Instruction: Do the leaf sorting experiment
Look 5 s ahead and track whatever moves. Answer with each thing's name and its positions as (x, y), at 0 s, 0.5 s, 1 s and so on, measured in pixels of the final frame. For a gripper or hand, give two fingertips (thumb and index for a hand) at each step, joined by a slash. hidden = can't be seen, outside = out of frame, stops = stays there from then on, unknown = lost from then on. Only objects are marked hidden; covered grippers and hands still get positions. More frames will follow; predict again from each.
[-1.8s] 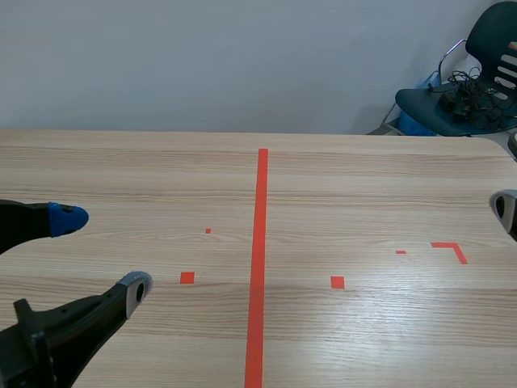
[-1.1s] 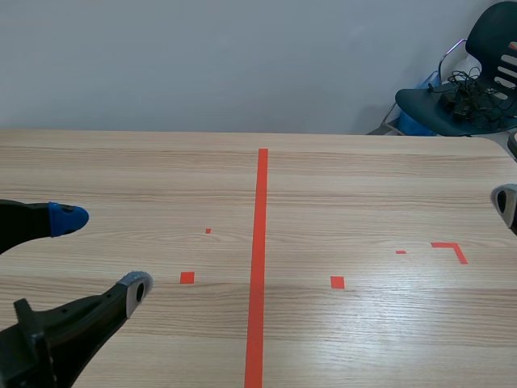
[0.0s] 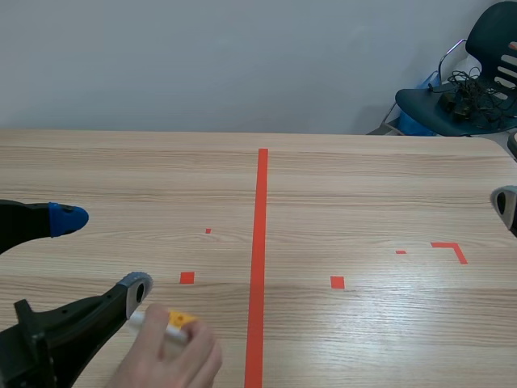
white card with ginkgo leaf: (164, 331) (203, 280) (226, 250) (226, 250) (226, 250) (223, 257) (368, 199) (467, 206) (486, 234) (486, 240) (486, 240)
white card with feathery fern leaf and red base: hidden hidden hidden hidden hidden hidden hidden hidden (210, 273) (242, 241) (250, 233)
human hand: (156, 309)/(192, 324) (143, 335)/(180, 344) (135, 350)/(173, 356) outside outside outside outside outside (184, 284)/(241, 263) (205, 264)/(275, 256) outside
robot's right gripper: (503, 193)/outside (503, 193)/outside (472, 217)/outside (301, 247)/(352, 200) (191, 276)/(242, 232) (222, 261)/(231, 253) (354, 184)/(360, 181) (481, 206)/(487, 206) (489, 221)/(504, 223) outside (455, 153)/(506, 121)

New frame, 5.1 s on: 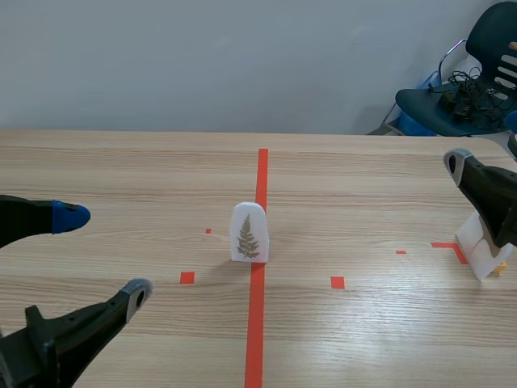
white card with feathery fern leaf and red base: (250, 233) (250, 233) (250, 233) (252, 233) (260, 236) (110, 213) (15, 211) (7, 221) (7, 234) (7, 234) hidden
white card with dense fern leaf and orange base: hidden hidden hidden hidden hidden hidden hidden hidden hidden (235, 250) (250, 242)
human hand: outside outside outside outside outside outside outside outside outside (212, 236)/(266, 230) (225, 270)/(281, 254)
robot's left gripper: (90, 219)/(145, 278) (139, 220)/(182, 264) (206, 213)/(248, 248) (242, 218)/(258, 232) (262, 221)/(263, 221) (90, 121)/(91, 121) (3, 192)/(4, 192) outside outside/(12, 146) (66, 95)/(115, 145) (90, 134)/(141, 182)
robot's right gripper: (456, 154)/(507, 122) (453, 171)/(515, 131) (481, 204)/outside (481, 204)/outside (481, 204)/outside (481, 202)/outside (481, 203)/outside (481, 204)/outside (489, 193)/outside outside outside

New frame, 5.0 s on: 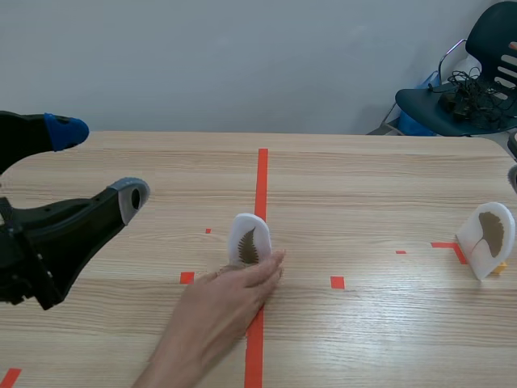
white card with dense fern leaf and orange base: (250, 242) (250, 242) (250, 242) (249, 246) (198, 234) (107, 216) (67, 223) (27, 231) (16, 233) stops
white card with small round leaf: hidden hidden hidden hidden hidden hidden hidden (231, 285) (256, 275) (262, 272) (261, 273)
human hand: (225, 270)/(281, 254) outside outside outside outside outside outside (203, 290)/(263, 267) (233, 275)/(287, 270) outside outside
robot's left gripper: (90, 134)/(141, 182) (131, 199)/(175, 244) (207, 209)/(245, 247) (251, 230)/(262, 242) (257, 215)/(257, 216) (68, 215)/(69, 215) (24, 208)/(25, 208) (0, 210)/(23, 207) outside/(49, 123) (73, 128)/(134, 167) (72, 133)/(132, 171)
robot's right gripper: outside outside outside outside outside outside outside outside outside (509, 187)/outside (325, 263)/(378, 218)

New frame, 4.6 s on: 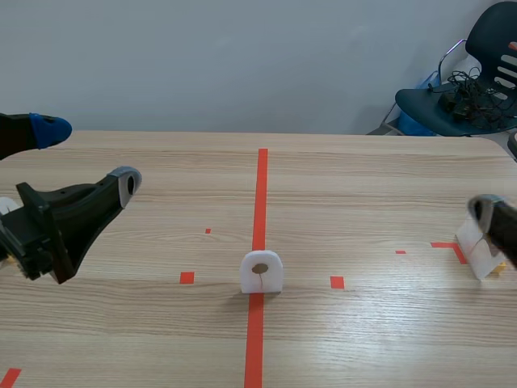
white card with small round leaf: (262, 272) (261, 273) (260, 274) (279, 269) (381, 225) (455, 251) (469, 270) stops
large white card with branched grey leaf and blue base: hidden hidden hidden hidden hidden hidden hidden (150, 326) (238, 235) (233, 225) (233, 225)
human hand: outside outside outside outside outside outside outside (155, 333)/(196, 330) (220, 199)/(281, 230) outside outside
robot's left gripper: (72, 131)/(133, 169) (72, 133)/(132, 171) (72, 133)/(132, 171) (72, 133)/(132, 171) (71, 130)/(132, 168) (71, 129)/(132, 167) (71, 129)/(132, 167) (71, 129)/(132, 167) (72, 132)/(133, 170) (87, 156)/(146, 202) (139, 224)/(181, 261)
robot's right gripper: (474, 203)/outside (300, 280)/(351, 236) (224, 294)/(267, 261) (268, 275)/(273, 271) (373, 220)/(379, 218) (472, 255)/(479, 255) (466, 257)/(501, 260) (463, 177)/outside (411, 190)/(491, 154) stops

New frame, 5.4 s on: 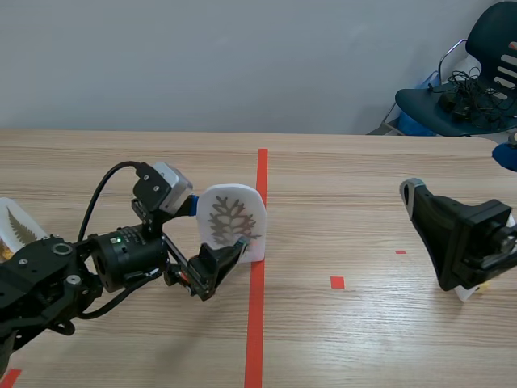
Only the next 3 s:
large white card with branched grey leaf and blue base: (233, 225) (237, 227) (104, 181) (38, 225) (29, 233) stops
robot's left gripper: (212, 209)/(245, 239) (233, 223)/(233, 224) (86, 184)/(87, 185) (29, 217)/(29, 217) (6, 223)/(38, 220) (21, 102)/(83, 131) (59, 186)/(113, 214)

